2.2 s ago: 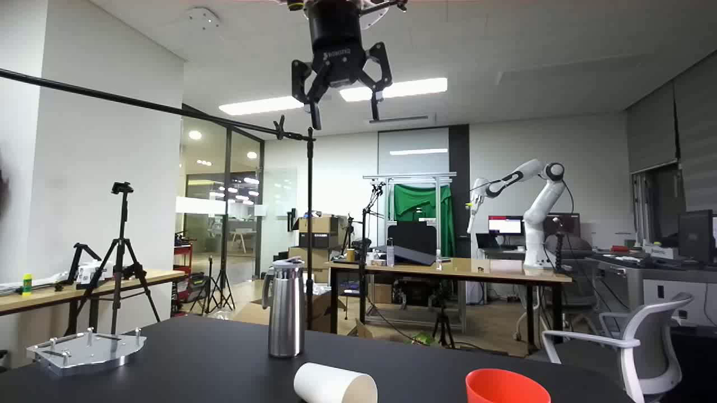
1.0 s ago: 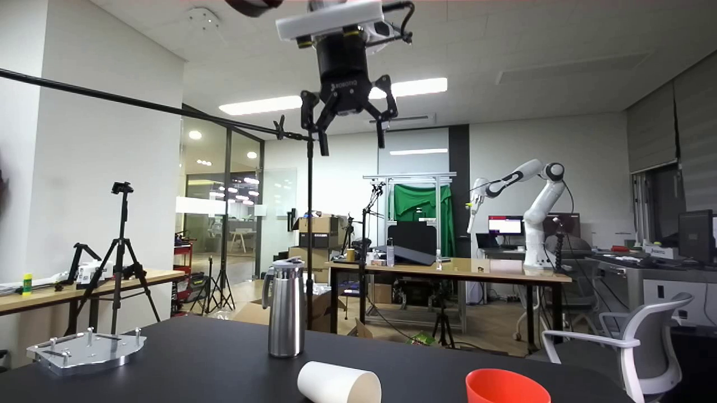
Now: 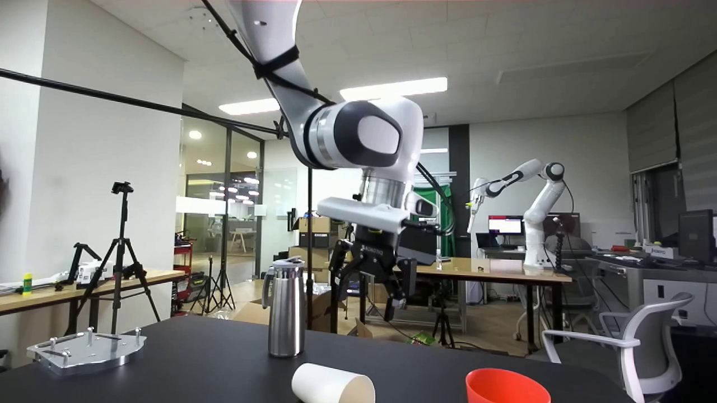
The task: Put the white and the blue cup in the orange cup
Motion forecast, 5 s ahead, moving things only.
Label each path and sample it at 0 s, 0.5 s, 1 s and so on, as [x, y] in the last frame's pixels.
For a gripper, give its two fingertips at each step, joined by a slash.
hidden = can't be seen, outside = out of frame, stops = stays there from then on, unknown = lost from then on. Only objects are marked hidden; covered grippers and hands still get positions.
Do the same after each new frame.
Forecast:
white cup: [334, 387] [336, 387] [337, 386] [334, 386] [332, 385] [333, 375] [334, 365] [335, 363] [336, 368] [363, 361] [382, 325]
gripper: [386, 318]/[343, 301] [388, 334]/[346, 314] [385, 361]/[345, 336] outside/[341, 371] outside/[327, 377] [349, 391]/[334, 378] [339, 358]/[339, 358] [318, 335]/[318, 335] [324, 350]/[324, 350] [349, 343]/[349, 343] [356, 330]/[356, 330]

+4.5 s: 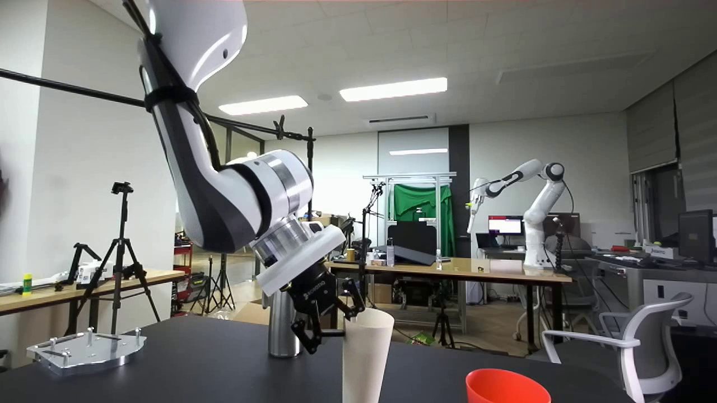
white cup: [365, 360] [384, 322] [402, 284] [430, 255] [473, 249] [496, 271] [518, 293] [517, 315] [507, 331] [495, 348] [493, 365]
orange cup: [507, 394] [507, 394] [507, 394] [507, 394] [507, 394] [507, 394] [507, 394] [507, 394] [507, 394] [497, 393] [490, 392]
gripper: [349, 343]/[349, 343] [357, 328]/[357, 328] [377, 269]/[377, 269] [410, 235]/[410, 235] [457, 227]/[457, 227] [485, 238]/[485, 238] [491, 264]/[491, 264] [490, 284]/[490, 284] [482, 299]/[482, 299] [468, 318]/[468, 318] [467, 342]/[467, 342]

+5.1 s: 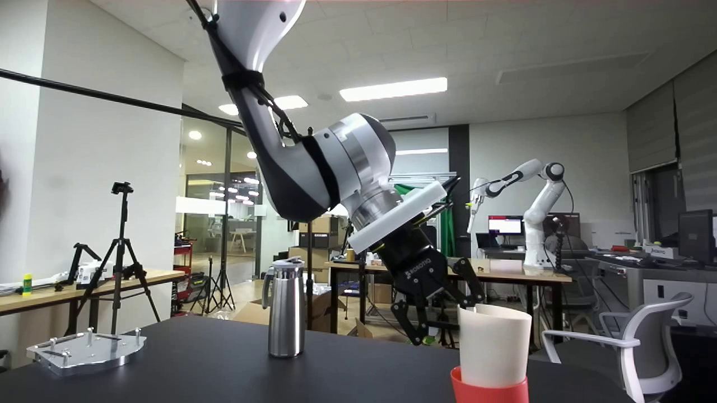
white cup: [493, 367] [511, 375] [523, 385] [539, 389] [556, 393] stops
orange cup: [490, 392] [512, 393] [523, 395] [538, 397] [553, 399] stops
gripper: [469, 345]/[469, 345] [487, 353]/[487, 353] [497, 375]/[497, 375] [502, 378]/[492, 386] [506, 328]/[469, 356] [496, 282]/[443, 320] [491, 267]/[424, 303] [526, 292]/[441, 309] [578, 353]/[478, 350] [585, 369]/[482, 363] outside/[483, 382]

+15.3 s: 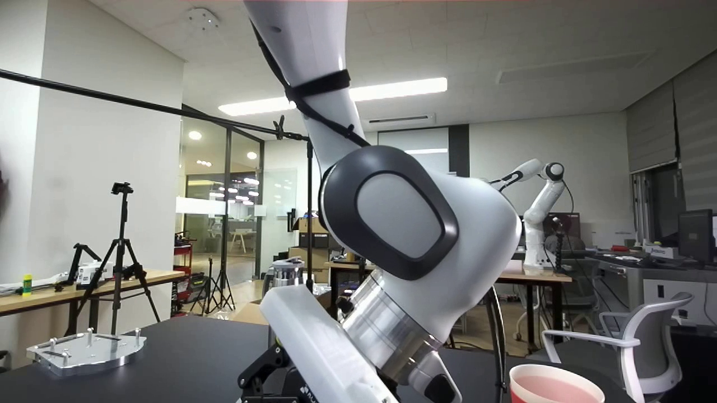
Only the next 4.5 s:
blue cup: hidden hidden hidden hidden hidden hidden hidden [363, 399] [379, 397] [394, 395]

